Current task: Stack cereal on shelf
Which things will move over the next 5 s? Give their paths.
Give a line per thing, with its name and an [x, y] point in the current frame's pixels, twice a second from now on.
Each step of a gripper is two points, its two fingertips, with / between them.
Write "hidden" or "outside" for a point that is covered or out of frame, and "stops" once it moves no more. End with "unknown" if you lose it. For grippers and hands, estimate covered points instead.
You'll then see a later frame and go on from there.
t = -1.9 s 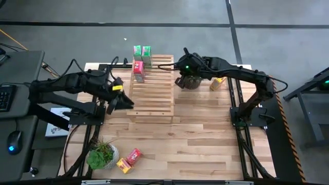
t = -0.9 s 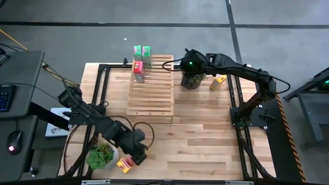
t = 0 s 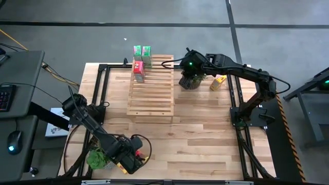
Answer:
pink cereal box: [134, 156] hidden [135, 156] [137, 154] [144, 130] [149, 104] [151, 87] [153, 72] [153, 79] [153, 78] [155, 75]
robot's left gripper: [131, 149]/[137, 157] [133, 150]/[140, 158] [134, 151]/[138, 157] [135, 152]/[137, 156] [138, 130]/[140, 134] [146, 84]/[148, 88] [146, 72]/[148, 75] [148, 70]/[150, 73] [148, 77]/[151, 80] [148, 74]/[151, 78] [149, 72]/[153, 78]
robot's right gripper: [182, 73]/[182, 73] [182, 73]/[182, 73] [182, 72]/[182, 72] [182, 72]/[182, 72] [182, 72]/[182, 72] [180, 71]/[180, 71] [178, 70]/[178, 70] [178, 66]/[178, 66] stops

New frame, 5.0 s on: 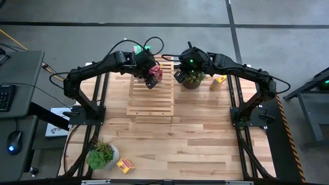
pink cereal box: [155, 75] [155, 75] [155, 75] [155, 75] [154, 74] [155, 72] [153, 71] [151, 70] stops
robot's left gripper: [149, 72]/[153, 78] [151, 70]/[156, 75] [145, 61]/[149, 66] [131, 71]/[131, 71] [128, 74]/[128, 74] [131, 77]/[131, 77] [130, 77]/[130, 77] [130, 77]/[130, 77] [129, 76]/[129, 76] [129, 77]/[129, 77] [127, 78]/[127, 78]
robot's right gripper: [178, 66]/[178, 66] [177, 66]/[177, 66] [176, 65]/[176, 65] [166, 83]/[166, 83] [159, 74]/[159, 74] [158, 70]/[158, 70] [162, 76]/[162, 76] [153, 77]/[153, 77] [152, 81]/[152, 81] [156, 75]/[156, 75] [154, 76]/[154, 76]

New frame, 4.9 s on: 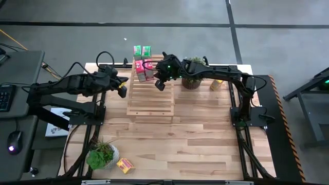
robot's right gripper: [154, 76]/[154, 76] [151, 78]/[151, 78] [156, 74]/[156, 74] [153, 65]/[153, 65] [151, 65]/[151, 65] [153, 66]/[153, 66] [155, 71]/[155, 71] [154, 76]/[154, 76] [153, 77]/[153, 77] [153, 70]/[153, 70] [153, 70]/[153, 70]

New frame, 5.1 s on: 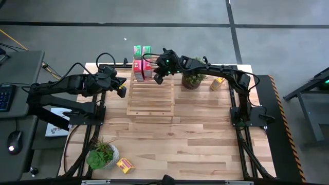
yellow cereal box: [218, 82] [218, 82] [218, 82] [218, 82] [218, 82] [218, 82] [218, 82] [218, 82] [218, 82] [220, 74] [225, 53]
robot's right gripper: [154, 71]/[154, 71] [153, 77]/[153, 77] [153, 78]/[153, 78] [184, 83]/[184, 83] [208, 82]/[210, 81] [209, 68]/[217, 69] [215, 73]/[226, 78] [215, 74]/[225, 80] [215, 75]/[224, 82] [215, 78]/[222, 82] [220, 73]/[224, 76]

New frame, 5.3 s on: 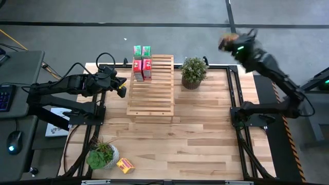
yellow cereal box: [228, 41] [177, 71] [152, 88] [150, 86] [153, 87] [154, 87] [155, 87] [155, 87] [154, 87] [150, 87] [146, 86]
robot's right gripper: [228, 43]/[233, 44] [177, 58]/[179, 55] [154, 91]/[155, 85] [150, 87]/[151, 81] [150, 88]/[151, 80] [145, 82]/[147, 73] [171, 84]/[173, 75] [170, 91]/[173, 85] [166, 88]/[166, 87] [161, 89]/[161, 89] [153, 89]/[153, 89]

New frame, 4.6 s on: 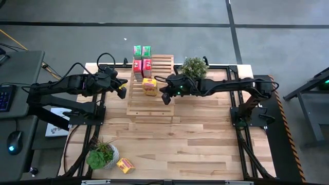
yellow cereal box: [150, 87] [145, 86] [142, 86] stops
robot's left gripper: [127, 80]/[127, 80] [128, 82]/[128, 82] [127, 89]/[127, 89] [136, 92]/[136, 92] [139, 90]/[139, 90] [135, 84]/[135, 84] [135, 82]/[135, 82] [137, 89]/[137, 89] [139, 95]/[139, 95] [132, 88]/[132, 88] [132, 84]/[132, 84]
robot's right gripper: [159, 90]/[159, 90] [152, 90]/[152, 90] [149, 92]/[149, 92] [154, 85]/[154, 85] [150, 85]/[150, 85] [146, 89]/[146, 89] [146, 88]/[146, 88] [151, 90]/[151, 90] [151, 94]/[151, 94] [148, 94]/[148, 94] [147, 95]/[147, 95]

